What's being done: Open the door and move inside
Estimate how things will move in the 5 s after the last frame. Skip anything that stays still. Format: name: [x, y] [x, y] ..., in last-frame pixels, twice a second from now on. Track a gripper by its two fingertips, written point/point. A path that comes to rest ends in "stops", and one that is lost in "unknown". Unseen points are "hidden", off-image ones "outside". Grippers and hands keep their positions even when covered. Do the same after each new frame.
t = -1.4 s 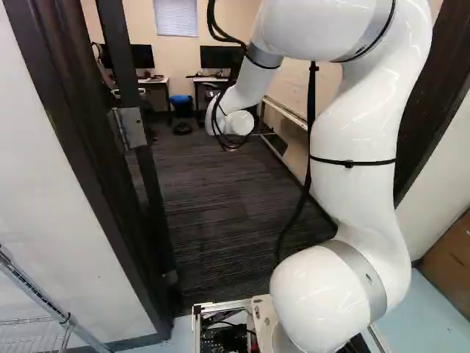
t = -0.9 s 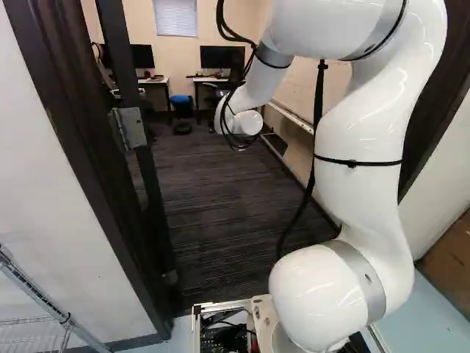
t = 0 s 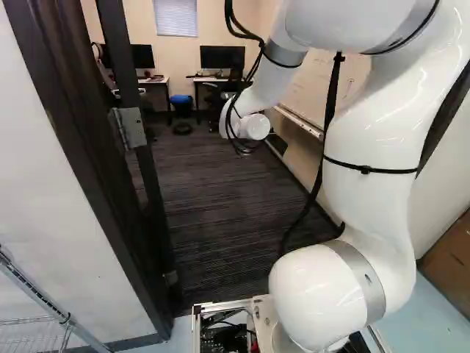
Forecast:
robot's right gripper: [218, 125]/[243, 124] [224, 130]/[250, 129] [232, 139]/[260, 138] [238, 149]/[268, 148] [242, 157]/[273, 155] stops

